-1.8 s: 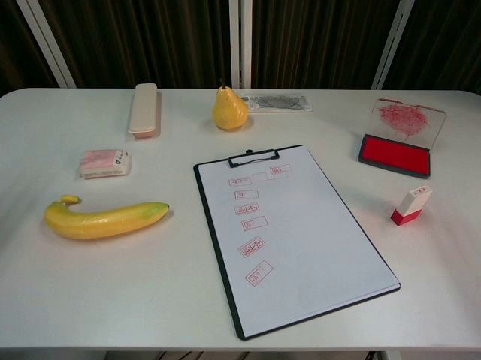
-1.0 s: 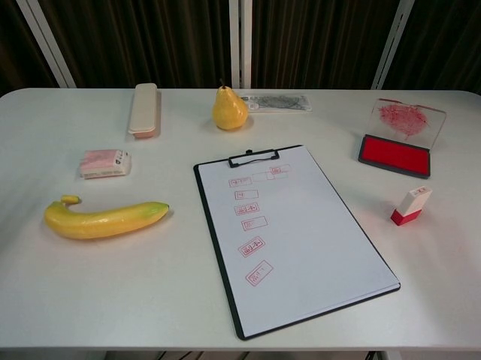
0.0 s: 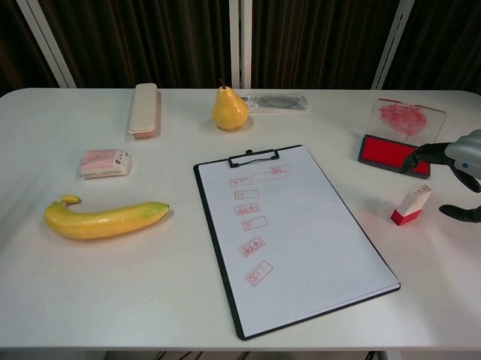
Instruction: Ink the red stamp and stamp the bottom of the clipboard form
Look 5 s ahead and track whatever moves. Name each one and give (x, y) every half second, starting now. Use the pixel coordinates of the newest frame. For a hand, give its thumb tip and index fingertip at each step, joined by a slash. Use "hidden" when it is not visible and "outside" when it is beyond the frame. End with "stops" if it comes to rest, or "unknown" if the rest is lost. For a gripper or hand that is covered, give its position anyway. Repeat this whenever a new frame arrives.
red and white stamp: (411, 205) (411, 205) (411, 205) (413, 207) (413, 203) (427, 162) (425, 144) (418, 144) (416, 146) (412, 138) (361, 118)
silver and black robot hand: (440, 209)/(402, 171) (431, 209)/(406, 184) (423, 209)/(406, 192) (419, 206)/(411, 196) (419, 203)/(413, 193) (431, 162)/(426, 151) (427, 142)/(423, 131) (419, 143)/(414, 132) (417, 147)/(412, 135) (413, 138)/(408, 126) (366, 118)/(359, 104)

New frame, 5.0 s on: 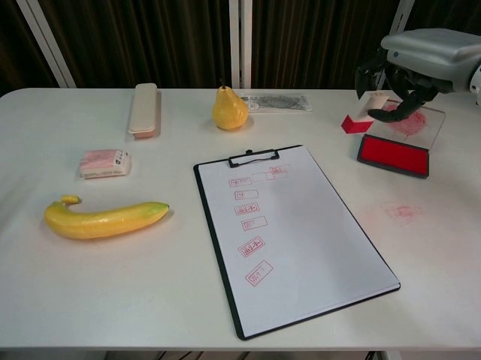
red and white stamp: (365, 112) (317, 191) (293, 247) (283, 274) (276, 279) (277, 283) (279, 285) (268, 263) (322, 188) (380, 187) (400, 195)
silver and black robot hand: (369, 112)/(362, 98) (323, 192)/(313, 181) (300, 248)/(288, 239) (291, 275)/(277, 267) (283, 280)/(271, 273) (284, 285)/(271, 278) (285, 288)/(273, 281) (276, 266)/(263, 258) (330, 191)/(320, 181) (386, 190)/(378, 180) (405, 197)/(397, 187)

